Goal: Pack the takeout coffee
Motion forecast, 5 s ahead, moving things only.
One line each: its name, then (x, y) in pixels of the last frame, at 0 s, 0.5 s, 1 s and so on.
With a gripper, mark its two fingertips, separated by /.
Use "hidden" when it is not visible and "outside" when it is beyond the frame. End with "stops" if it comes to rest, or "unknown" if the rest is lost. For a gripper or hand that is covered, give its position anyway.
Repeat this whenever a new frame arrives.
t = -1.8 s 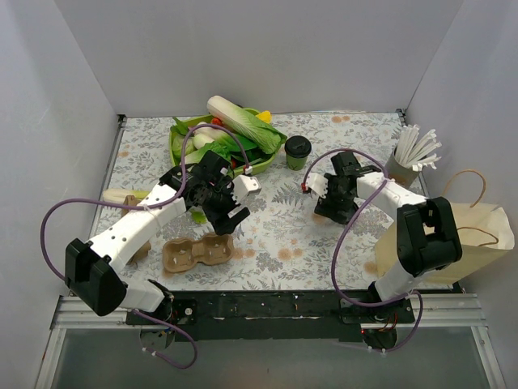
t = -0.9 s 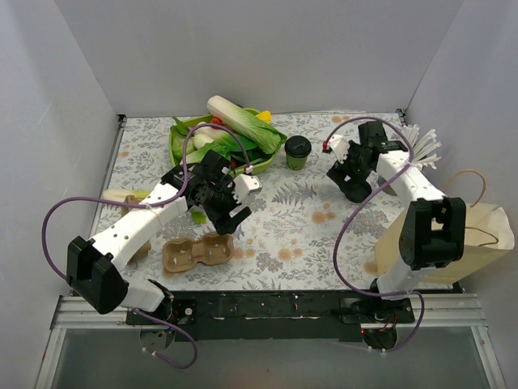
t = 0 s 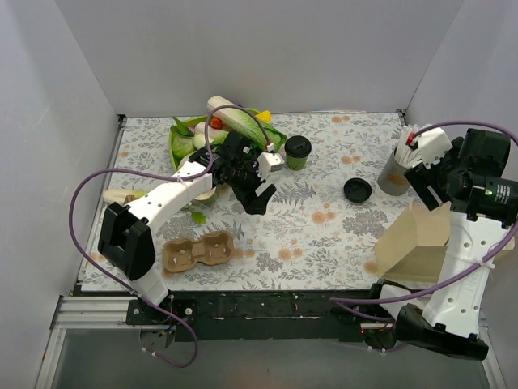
brown paper bag: (444, 241) (444, 241) (431, 239) (371, 228) (320, 213) (312, 204) stops
robot's left gripper: (254, 193)/(265, 213) (254, 196)/(265, 215) (253, 197)/(264, 216) (245, 204)/(257, 222) (202, 220)/(217, 240) (183, 252)/(190, 272) (188, 248)/(191, 266) (192, 236)/(195, 250) (195, 237)/(197, 252) (192, 239)/(195, 254) (193, 241)/(196, 256)
robot's right gripper: (429, 193)/(461, 173) (422, 216)/(445, 194) (412, 204)/(412, 204) (344, 196)/(344, 196) (298, 183)/(298, 183) (280, 170)/(282, 166) (277, 161)/(281, 150) (291, 138)/(297, 126) (295, 137)/(301, 126) stops

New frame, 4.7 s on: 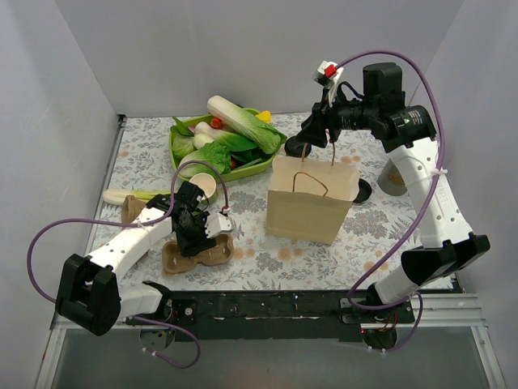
cardboard cup carrier: (197, 252) (198, 252) (199, 251) (199, 251) (198, 247) (198, 250) (198, 250) (198, 248) (230, 201) (262, 153) (295, 117)
robot's left gripper: (192, 240)/(195, 255) (193, 241)/(196, 255) (192, 237)/(198, 255) (193, 238)/(199, 256) (195, 241)/(199, 253) (193, 240)/(198, 257) (195, 244)/(199, 254) (195, 245)/(199, 252) (209, 192)/(215, 199) (241, 120)/(247, 127) (286, 119)/(290, 126)
robot's right gripper: (295, 136)/(301, 125) (295, 137)/(301, 127) (295, 138)/(301, 127) (294, 138)/(301, 127) (294, 138)/(301, 127) (294, 139)/(301, 129) (294, 141)/(300, 130) (295, 140)/(301, 129) (360, 118)/(373, 109) (327, 166)/(334, 151) (324, 159)/(325, 157)

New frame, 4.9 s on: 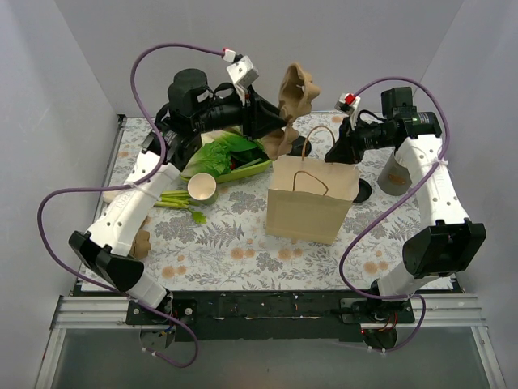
brown paper bag: (312, 200) (312, 200) (312, 200) (302, 200) (287, 199) (277, 201) (274, 204) (268, 209) (266, 212) stops
cardboard cup carrier: (291, 111) (310, 140) (309, 152) (300, 165) (289, 177) (280, 185) (275, 193) (269, 205) hidden hidden hidden
robot's left gripper: (283, 114)/(287, 121) (301, 141)/(303, 149) (302, 155)/(305, 162) (294, 164)/(296, 172) (280, 171)/(281, 180) (269, 181)/(271, 189) (268, 192)/(269, 200) (261, 205)/(264, 213) (257, 214)/(260, 221) (258, 213)/(261, 220) (259, 203)/(264, 216)
robot's right gripper: (324, 159)/(325, 157) (326, 155)/(336, 139) (361, 155)/(375, 144) (348, 180)/(357, 175) (320, 194)/(327, 188) (319, 194)/(326, 189) (320, 203)/(328, 198) (320, 208)/(328, 203) (321, 210)/(329, 204) stops

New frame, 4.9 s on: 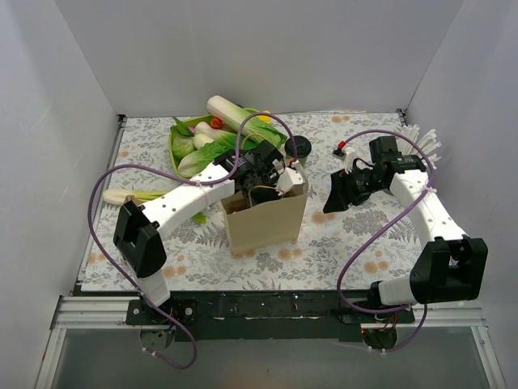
brown paper bag: (265, 213) (264, 213) (264, 211) (264, 209) (264, 207) (262, 204) stops
green coffee cup with black lid: (297, 152) (297, 152) (297, 152) (297, 152) (297, 152) (297, 152) (297, 152) (297, 152) (300, 154) (309, 165) (321, 192)
robot's left gripper: (259, 205)/(263, 216) (263, 195)/(271, 214) (282, 161)/(291, 189) (238, 106)/(264, 131) (215, 127)/(242, 147) (206, 125)/(235, 145) (208, 126)/(236, 145) (208, 126)/(236, 145) (210, 126)/(237, 146) (212, 125)/(240, 145) (215, 126)/(242, 145)
robot's right gripper: (323, 210)/(333, 204) (323, 210)/(333, 204) (323, 207)/(332, 201) (323, 179)/(333, 171) (303, 137)/(319, 125) (288, 146)/(305, 133) (291, 148)/(309, 135) (291, 151)/(308, 138) (293, 150)/(307, 138) (301, 160)/(316, 147) (317, 187)/(330, 171)

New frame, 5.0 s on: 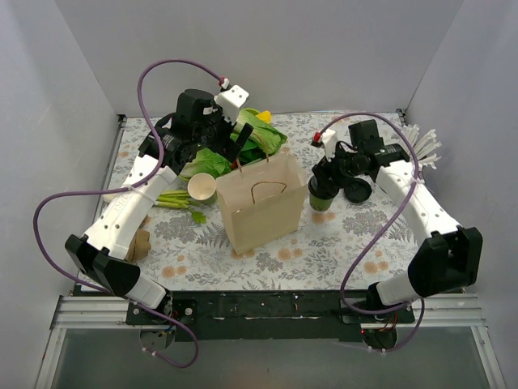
green coffee cup with black lid: (322, 194) (325, 217) (327, 231) (328, 232) (328, 232) (328, 232) (328, 232) (328, 232) (328, 232) (330, 226) (335, 172)
robot's left gripper: (215, 126)/(242, 146) (221, 129)/(247, 148) (223, 130)/(249, 149) (225, 131)/(250, 151) (225, 134)/(250, 153) (226, 135)/(251, 154) (226, 135)/(251, 155) (228, 138)/(252, 158) (228, 140)/(252, 159) (224, 144)/(248, 163) (219, 149)/(242, 170)
robot's right gripper: (317, 191)/(330, 175) (327, 230)/(329, 208) (331, 239)/(331, 213) (329, 225)/(330, 198) (334, 231)/(329, 203) (334, 236)/(325, 210) (335, 240)/(325, 214) (335, 239)/(325, 216) (335, 239)/(326, 217) (334, 239)/(327, 217) (346, 181)/(353, 155)

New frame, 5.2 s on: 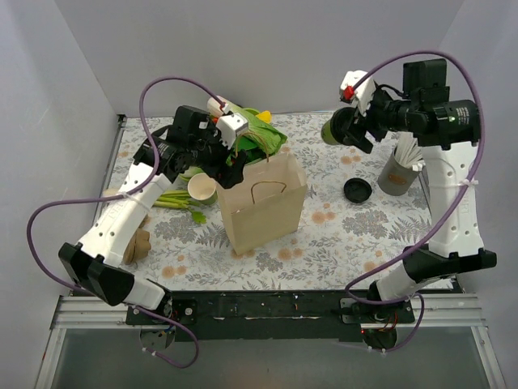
brown paper bag: (261, 203) (262, 206) (263, 213) (268, 224) (271, 230) (273, 228) (274, 226) (275, 228) (276, 230) (274, 226) (274, 224)
green coffee cup with black lid: (339, 130) (310, 160) (298, 194) hidden hidden hidden hidden hidden hidden hidden hidden
robot's left gripper: (224, 160)/(243, 179) (239, 167)/(253, 183) (236, 132)/(258, 154) (223, 144)/(249, 160) (234, 162)/(257, 176) (237, 162)/(259, 176) (240, 169)/(262, 181) (242, 173)/(263, 184) stops
robot's right gripper: (344, 140)/(356, 112) (310, 172)/(313, 142) (291, 195)/(287, 167) (310, 229)/(298, 201) (298, 230)/(284, 205) (299, 232)/(286, 207) (294, 227)/(283, 203) (294, 230)/(283, 206) (294, 230)/(283, 205) stops

